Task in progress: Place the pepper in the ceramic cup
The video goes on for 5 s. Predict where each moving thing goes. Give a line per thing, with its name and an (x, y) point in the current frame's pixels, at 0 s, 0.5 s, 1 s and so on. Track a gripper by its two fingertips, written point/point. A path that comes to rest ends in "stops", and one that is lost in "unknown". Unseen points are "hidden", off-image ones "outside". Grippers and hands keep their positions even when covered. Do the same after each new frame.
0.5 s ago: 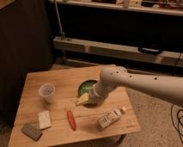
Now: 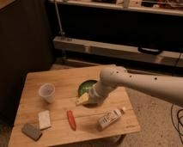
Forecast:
robot's right gripper: (77, 104)/(96, 103) (77, 104)/(96, 103) (77, 104)/(96, 103) (77, 104)/(96, 103) (74, 106)/(93, 105) (71, 108)/(91, 106) (70, 109)/(89, 106) (70, 109)/(89, 107) (69, 110)/(89, 107) stops

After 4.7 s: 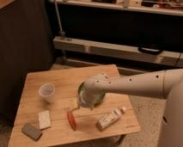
robot's right gripper: (69, 110)/(88, 107) (69, 111)/(88, 108) (68, 112)/(87, 109) (68, 113)/(87, 109) (68, 114)/(86, 110) (67, 114)/(86, 111) (67, 115)/(85, 111) (67, 115)/(85, 111) (66, 114)/(84, 110) (64, 113)/(82, 108) (61, 115)/(79, 108)

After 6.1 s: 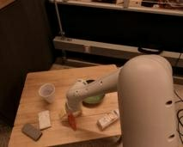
red pepper: (71, 120) (70, 117) (69, 114) (68, 111) (67, 108) (66, 105) (65, 102) (64, 99) (62, 97) (60, 98) (58, 99)
robot's right gripper: (60, 117)/(78, 110) (59, 117)/(77, 110) (60, 117)/(77, 110) (66, 115)/(72, 112) (68, 111)/(69, 111) (68, 106)/(70, 106) (67, 101)/(68, 101) (66, 96)/(67, 95) (59, 90)/(60, 89) (50, 86)/(51, 86) (45, 87)/(47, 86)

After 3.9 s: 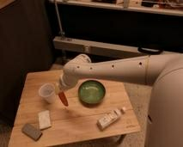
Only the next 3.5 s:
red pepper: (63, 97) (60, 98) (58, 99) (56, 99) (54, 100) (51, 101) (49, 102) (47, 103)
robot's right gripper: (59, 90)/(60, 89) (53, 87)/(54, 87) (46, 86)/(47, 86) (43, 89)/(45, 89) (42, 92)/(43, 92) (42, 94)/(43, 93) (42, 95)/(43, 95) (42, 97)/(43, 96)

